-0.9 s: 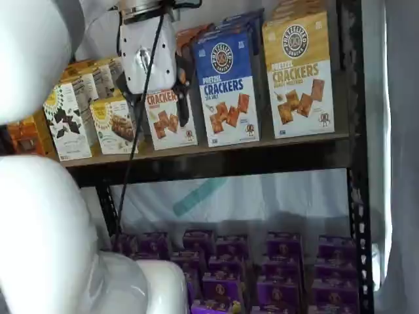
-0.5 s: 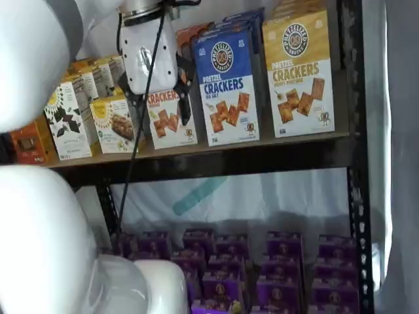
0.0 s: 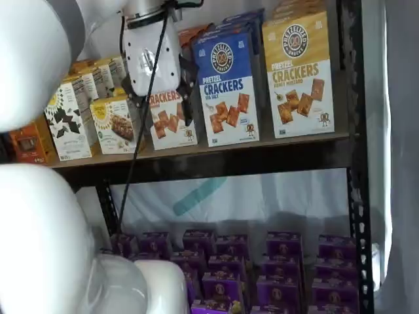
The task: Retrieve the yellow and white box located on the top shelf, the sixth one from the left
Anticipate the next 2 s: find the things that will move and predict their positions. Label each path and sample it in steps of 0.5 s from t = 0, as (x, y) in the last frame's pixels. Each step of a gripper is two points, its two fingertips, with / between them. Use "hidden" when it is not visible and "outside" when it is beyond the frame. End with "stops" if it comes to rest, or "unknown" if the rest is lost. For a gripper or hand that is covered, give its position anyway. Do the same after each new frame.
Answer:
white gripper with black fingers: (145, 135)/(187, 126) (168, 129)/(210, 120) (195, 123)/(236, 113) (218, 108)/(261, 96) (231, 94)/(274, 81)

